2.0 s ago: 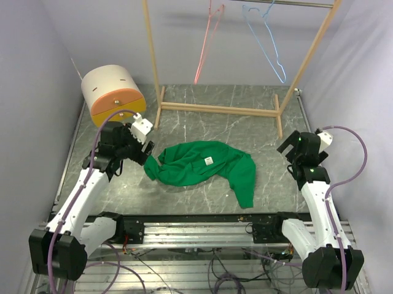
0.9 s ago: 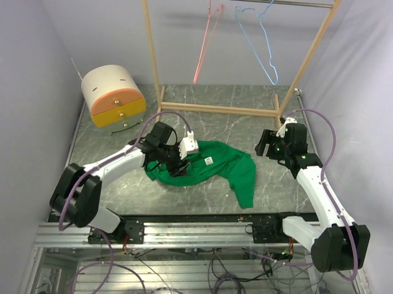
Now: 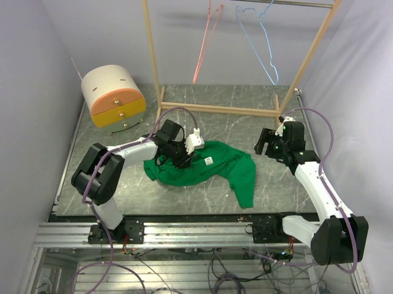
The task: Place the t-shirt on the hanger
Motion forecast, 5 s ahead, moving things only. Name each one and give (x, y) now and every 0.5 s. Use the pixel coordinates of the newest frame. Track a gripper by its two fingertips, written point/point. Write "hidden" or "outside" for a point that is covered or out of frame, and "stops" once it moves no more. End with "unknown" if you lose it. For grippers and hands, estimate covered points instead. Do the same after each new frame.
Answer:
blue wire hanger: (261, 38) (265, 37) (266, 37) (261, 38) (267, 37) (262, 38) (264, 37) (271, 36) (273, 34) (282, 36) (281, 47)
robot's left gripper: (189, 162)/(191, 167) (187, 166)/(189, 172) (194, 156)/(194, 156) (191, 141)/(191, 141) (190, 141)/(190, 141) (189, 147)/(189, 147) (189, 148)/(189, 148) (190, 149)/(190, 149) (190, 150)/(190, 150) (191, 151)/(191, 151) (190, 147)/(190, 147)
robot's right gripper: (255, 148)/(272, 151) (255, 146)/(271, 149) (258, 140)/(275, 143) (274, 113)/(295, 115) (285, 61)/(310, 63) (262, 48)/(282, 48) (257, 47)/(275, 46) (267, 51)/(268, 51) (275, 40)/(276, 40) (281, 43)/(282, 43) (285, 61)/(286, 61)

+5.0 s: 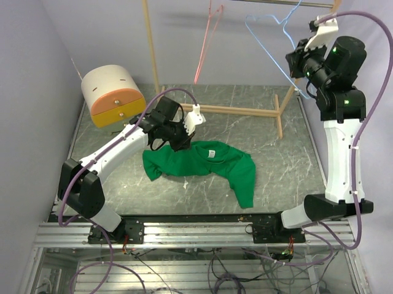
blue wire hanger: (282, 44) (265, 97) (249, 119) (241, 128) (238, 131) (235, 132) (229, 133) (216, 140) (212, 140) (208, 140) (207, 139)
robot's left gripper: (190, 148)/(190, 148) (184, 137)/(184, 137) (181, 128)/(181, 128) (185, 127)/(185, 127) (184, 131)/(184, 131) (182, 132)/(182, 132) (181, 133)/(181, 133) (184, 133)/(184, 133) (187, 135)/(187, 135) (189, 132)/(189, 132) (192, 131)/(192, 131)
robot's right gripper: (287, 56)/(288, 55) (273, 107)/(274, 107) (258, 126)/(259, 125) (249, 137)/(249, 136) (248, 137)/(249, 136) (246, 137)/(246, 136) (241, 136)/(241, 135) (231, 144)/(231, 144) (227, 141)/(227, 140) (223, 141)/(223, 140) (222, 141)/(222, 141)

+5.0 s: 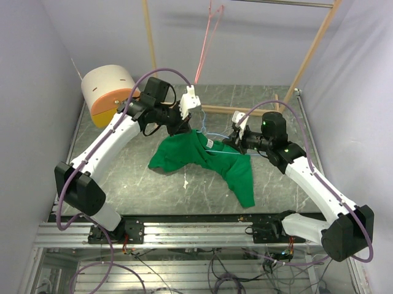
robot's left gripper: (192, 131)/(192, 131) (193, 132)/(193, 132) (193, 132)/(194, 133) (192, 128)/(193, 128) (191, 126)/(191, 126) (192, 126)/(192, 128) (192, 126)/(193, 131) (190, 123)/(194, 137) (183, 122)/(187, 141) (174, 118)/(177, 138) (182, 125)/(181, 138)
robot's right gripper: (222, 141)/(222, 141) (220, 142)/(220, 142) (218, 142)/(218, 141) (217, 143)/(217, 142) (217, 144)/(217, 144) (215, 144)/(216, 144) (215, 145)/(215, 145) (214, 146)/(214, 145) (214, 147)/(214, 147) (214, 150)/(214, 149) (214, 151)/(214, 150)

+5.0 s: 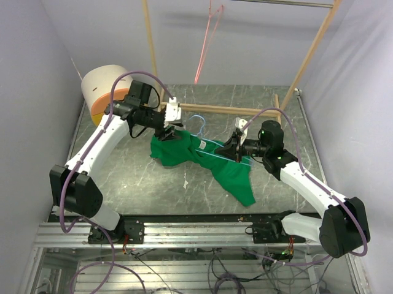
blue wire hanger: (201, 142) (201, 144) (200, 145) (194, 141) (188, 137) (188, 137) (187, 138) (187, 140) (187, 142) stops
robot's left gripper: (183, 126)/(182, 138) (187, 135)/(187, 138) (194, 139)/(194, 140) (190, 138)/(190, 138) (180, 131)/(180, 131) (179, 132)/(179, 132) (178, 132)/(178, 132) (178, 135)/(178, 135) stops
robot's right gripper: (214, 151)/(214, 150) (214, 151)/(215, 150) (214, 150)/(214, 149) (215, 150)/(217, 144) (216, 141)/(221, 129) (237, 83)/(245, 81) (228, 123)/(234, 124) (215, 143)/(221, 143) (212, 146)/(217, 146) stops

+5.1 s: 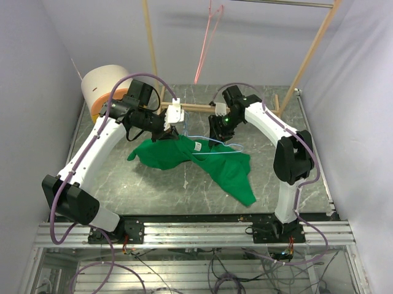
green t-shirt: (199, 159) (199, 159) (199, 157) (200, 154) (201, 149) (202, 147) (201, 144) (202, 146) (201, 149) stops
blue wire hanger: (187, 143) (187, 144) (190, 139) (191, 134) (191, 129) (194, 130) (196, 126) (200, 131) (198, 137) (201, 138) (201, 142)
robot's left gripper: (179, 138)/(179, 138) (179, 138)/(179, 138) (176, 133)/(176, 133) (174, 129)/(174, 129) (171, 124)/(171, 124) (175, 129)/(175, 129) (186, 123)/(186, 123) (191, 127)/(191, 127) (192, 132)/(192, 132) (194, 133)/(194, 133) (196, 136)/(196, 136)
robot's right gripper: (209, 146)/(214, 145) (213, 147)/(213, 147) (229, 143)/(230, 143) (236, 131)/(237, 131) (240, 122)/(240, 122) (244, 113)/(245, 113) (232, 111)/(233, 111) (221, 117)/(221, 117) (215, 126)/(220, 124) (231, 117)/(238, 113) (231, 136)/(235, 126)

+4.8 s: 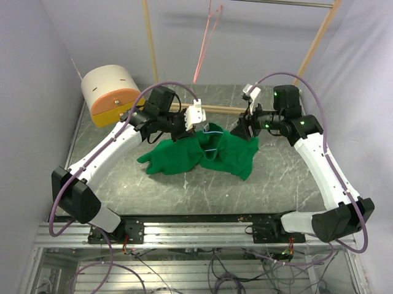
green t-shirt: (203, 151) (203, 153) (205, 153) (208, 154) (212, 153) (212, 150) (209, 146) (208, 144) (217, 144) (225, 144) (233, 137)
blue wire hanger: (201, 140) (201, 143) (203, 144) (205, 143) (209, 137) (210, 132) (212, 127) (215, 124) (219, 121) (224, 117) (239, 104)
robot's left gripper: (195, 135)/(195, 135) (196, 137)/(196, 137) (197, 137)/(197, 137) (197, 135)/(197, 135) (191, 130)/(191, 134) (190, 129)/(190, 129) (193, 115)/(193, 115) (195, 118)/(195, 118) (191, 109)/(193, 115) (184, 94)/(190, 108) (168, 78)/(178, 89)
robot's right gripper: (231, 132)/(237, 123) (230, 138)/(234, 128) (228, 145)/(229, 142) (231, 142)/(231, 141) (235, 138)/(235, 137) (235, 135)/(236, 134) (238, 133)/(240, 126) (237, 137)/(239, 133) (241, 134)/(242, 133) (250, 129)/(250, 128) (261, 127)/(262, 126)

